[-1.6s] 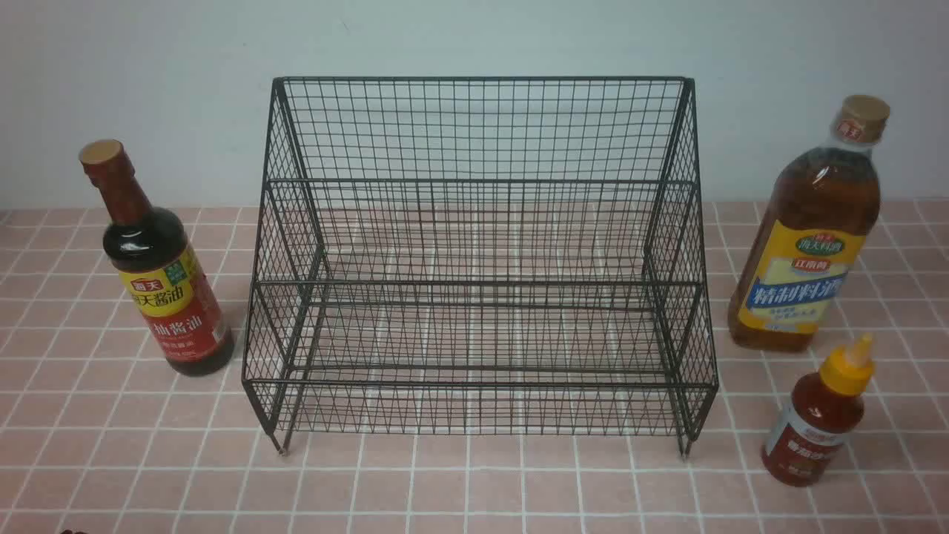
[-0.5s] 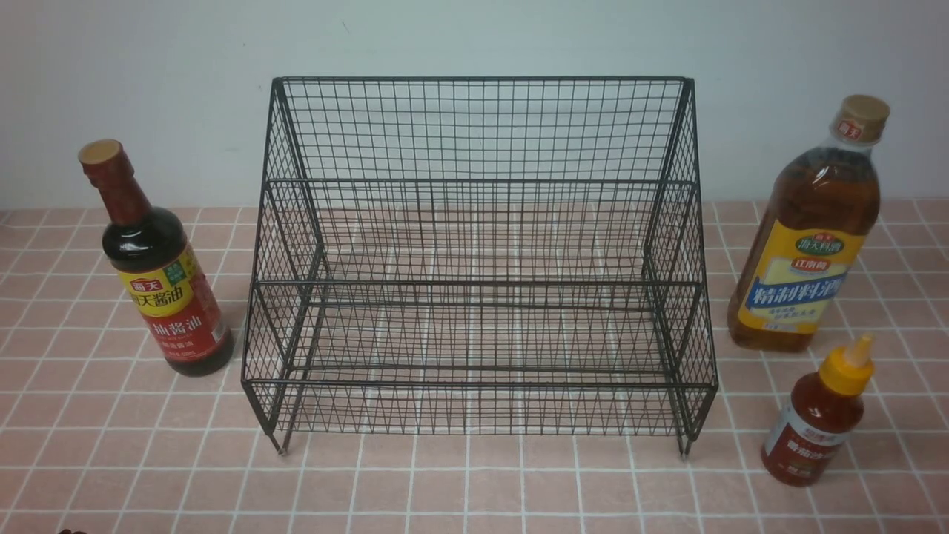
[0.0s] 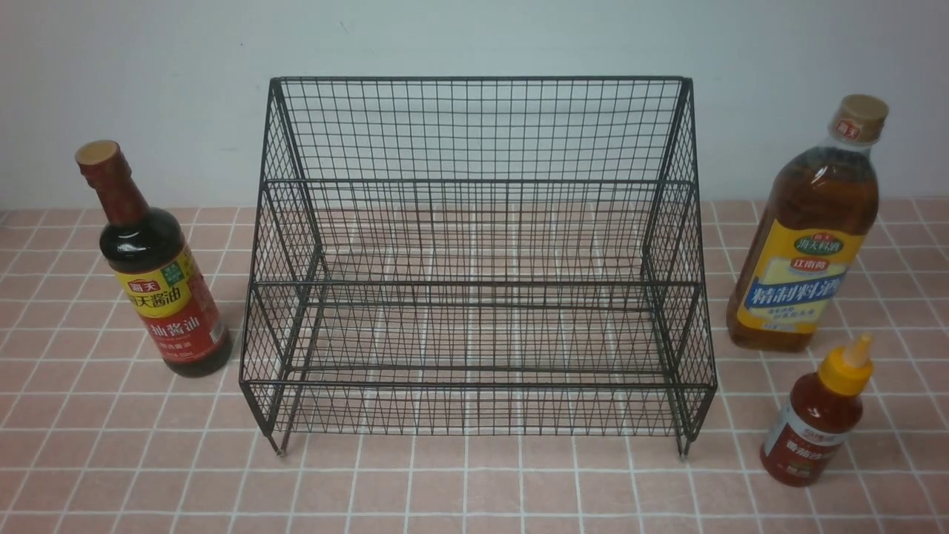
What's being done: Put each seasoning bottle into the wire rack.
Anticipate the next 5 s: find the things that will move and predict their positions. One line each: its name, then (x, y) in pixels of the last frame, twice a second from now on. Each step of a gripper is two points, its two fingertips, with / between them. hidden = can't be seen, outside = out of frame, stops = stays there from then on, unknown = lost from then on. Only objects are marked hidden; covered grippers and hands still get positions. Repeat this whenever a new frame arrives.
dark soy sauce bottle: (159, 267) (159, 267) (159, 267) (159, 267) (159, 267) (159, 267) (159, 267) (113, 222) (67, 158) (138, 92) (281, 130)
left gripper: outside outside (77, 298)/(143, 351) (89, 238)/(153, 293) (63, 191)/(134, 226) (68, 189)/(141, 198) (131, 177)/(181, 204) (88, 105)/(140, 155) (18, 24)/(79, 95) outside (256, 15)/(320, 42)

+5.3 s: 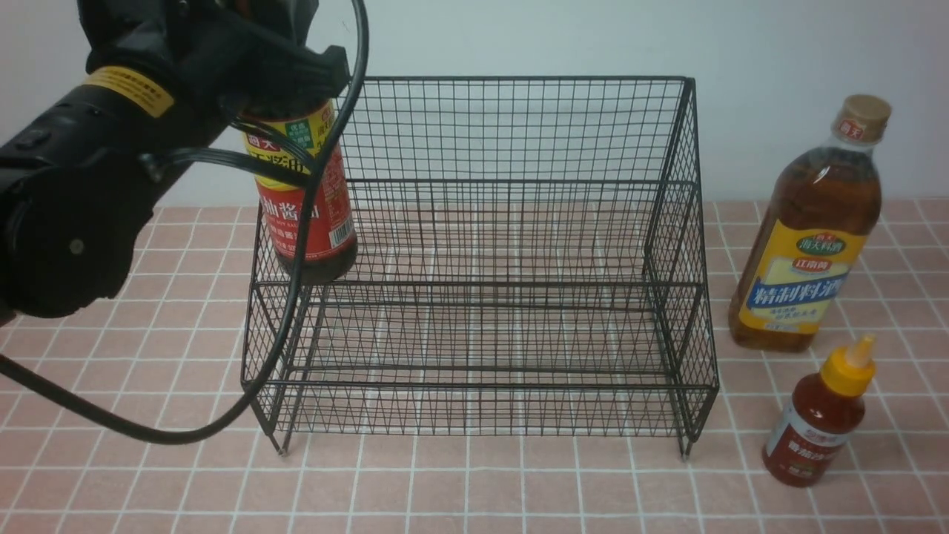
dark soy sauce bottle: (291, 141) (295, 128) (308, 157) (328, 220) (335, 246) (343, 247) stops
left gripper: (274, 33)/(341, 59) (279, 27)/(344, 56) (300, 65)/(359, 93) (341, 119)/(371, 159) (348, 154)/(380, 188) (293, 131)/(307, 183) (199, 113)/(204, 171) (0, 116)/(24, 142) outside outside outside

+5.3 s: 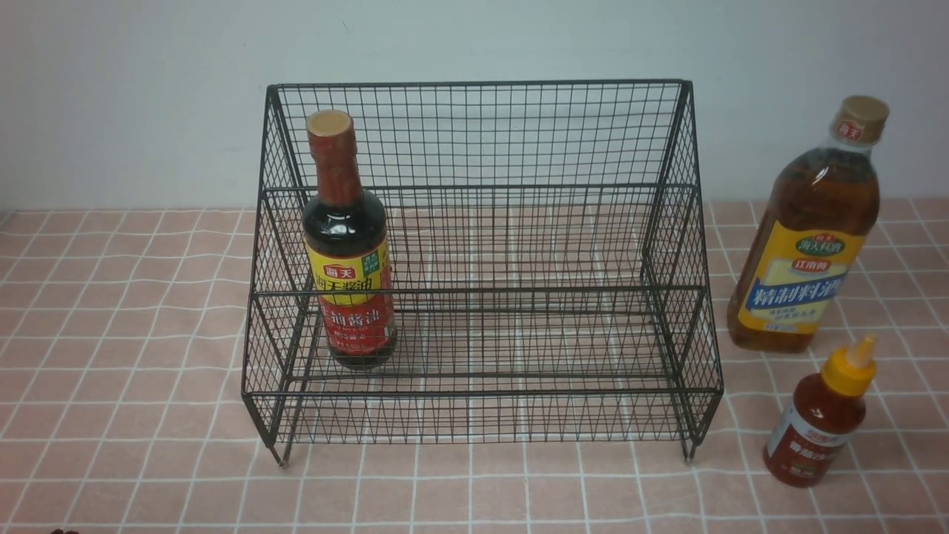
red sauce bottle with yellow cap: (817, 417) (817, 417) (817, 417) (817, 417) (817, 417) (822, 384) (836, 303) (849, 222) (775, 234) (643, 307) (616, 331)
right gripper: outside outside outside outside outside (885, 273)/(941, 264) (885, 197)/(942, 184) (884, 120)/(944, 103) (782, 144)/(835, 124) (612, 237)/(652, 211) (608, 217)/(651, 190)

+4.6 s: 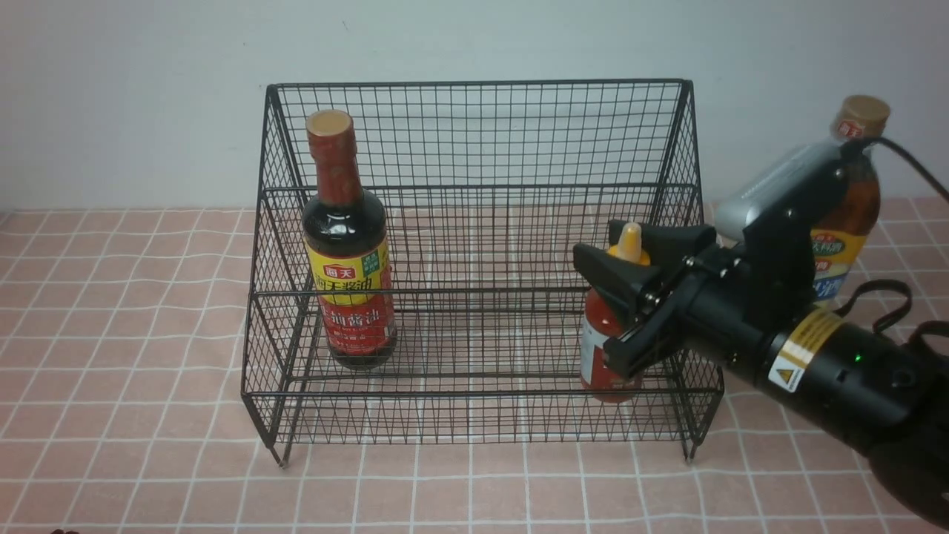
red sauce bottle with yellow cap: (617, 322) (616, 334) (615, 346) stops
amber cooking wine bottle: (808, 236) (808, 236) (808, 236) (808, 236) (808, 236) (808, 236) (786, 197) (732, 100) (678, 3) (657, 60) (636, 117)
right gripper: (578, 255)/(615, 228) (616, 207)/(660, 181) (654, 159)/(704, 133) (755, 118)/(815, 95) (860, 112)/(936, 96) (827, 126)/(903, 116) (808, 117)/(867, 113) outside outside outside outside

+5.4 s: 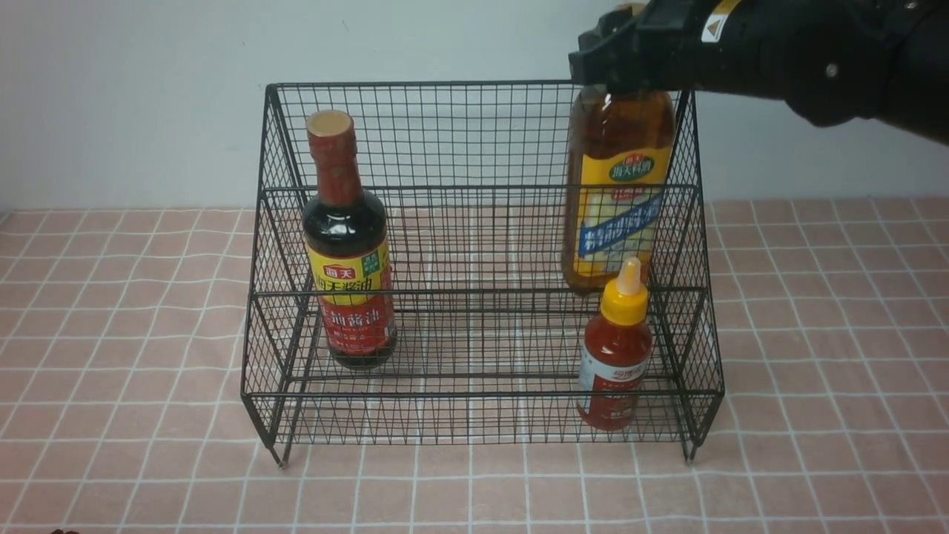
right gripper: (584, 42)/(620, 18) (590, 61)/(623, 33) outside outside outside outside outside outside outside outside outside

